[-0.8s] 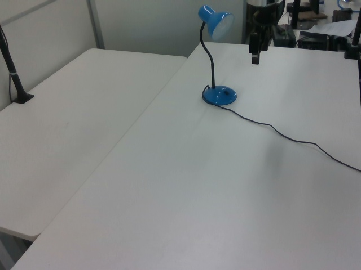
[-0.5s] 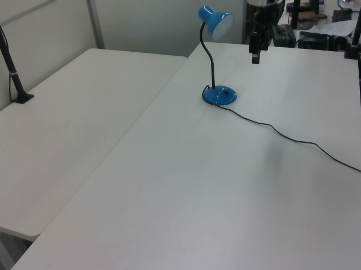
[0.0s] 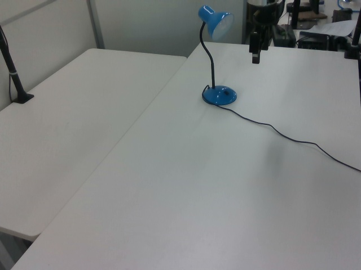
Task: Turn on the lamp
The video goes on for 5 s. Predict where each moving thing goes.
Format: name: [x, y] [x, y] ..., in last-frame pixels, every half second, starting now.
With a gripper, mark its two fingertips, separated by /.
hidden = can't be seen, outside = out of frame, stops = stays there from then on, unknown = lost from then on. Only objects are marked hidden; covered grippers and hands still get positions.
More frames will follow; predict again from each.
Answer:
gripper: [264, 50]/[256, 63] [263, 55]/[258, 63] [260, 60]/[260, 60] [261, 62]/[261, 62] [266, 61]/[266, 61] [253, 67]/[253, 67] [242, 81]/[242, 81] [233, 86]/[233, 86] [226, 90]/[226, 90] stops

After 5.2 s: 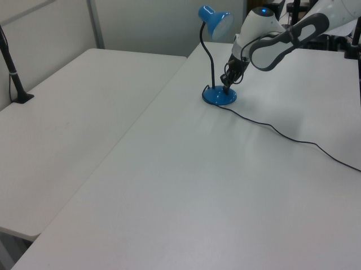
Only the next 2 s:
gripper: [226, 90]/[225, 90] [225, 90]/[225, 90] [227, 81]/[227, 81] [236, 81]/[236, 81] [251, 72]/[251, 73]

